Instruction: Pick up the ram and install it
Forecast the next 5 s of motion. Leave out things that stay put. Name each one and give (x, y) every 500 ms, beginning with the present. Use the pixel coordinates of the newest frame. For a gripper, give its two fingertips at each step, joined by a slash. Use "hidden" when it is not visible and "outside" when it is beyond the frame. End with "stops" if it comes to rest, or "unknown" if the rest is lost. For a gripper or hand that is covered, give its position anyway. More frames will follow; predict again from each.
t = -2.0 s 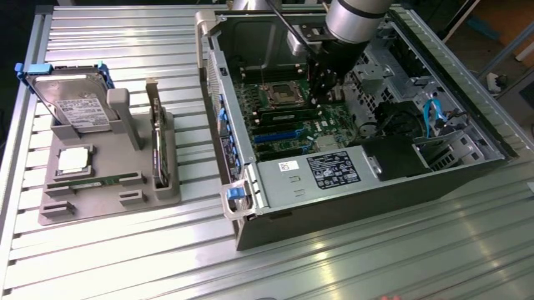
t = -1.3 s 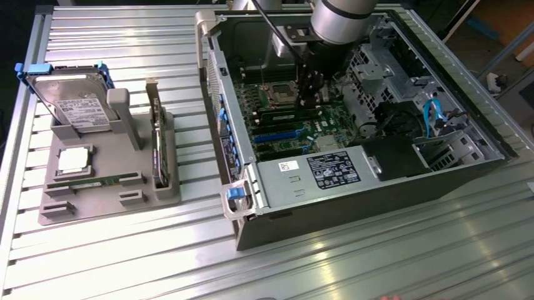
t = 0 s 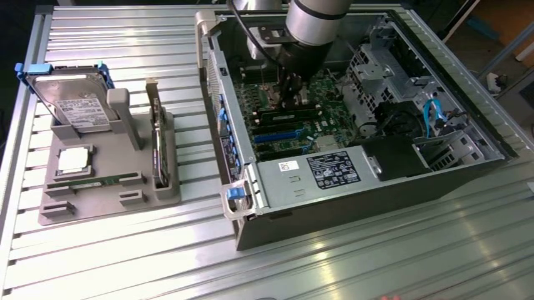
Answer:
gripper: (282, 108)/(282, 109) (277, 109)/(277, 109) (273, 110)/(273, 110) stops

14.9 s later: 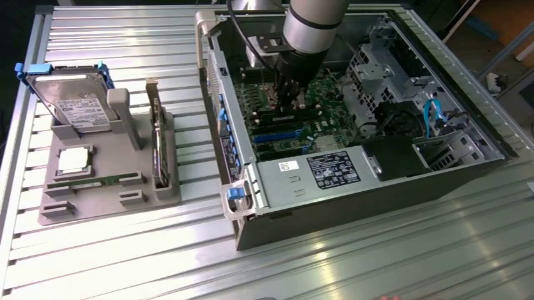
gripper: (281, 113)/(281, 113) (281, 113)/(281, 113) (281, 113)/(281, 113) (281, 112)/(281, 112) (281, 111)/(281, 112) (279, 112)/(279, 112) (275, 112)/(275, 112) (272, 112)/(272, 113) stops

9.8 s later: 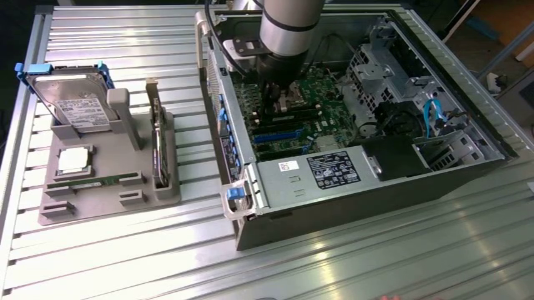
gripper: (267, 115)/(267, 115) (267, 116)/(267, 116) (268, 114)/(268, 114) (273, 95)/(273, 96) (274, 92)/(274, 92) (274, 91)/(274, 91) (276, 91)/(276, 91) (280, 91)/(280, 91) (284, 90)/(285, 90) (290, 90)/(290, 90) (295, 89)/(295, 89)

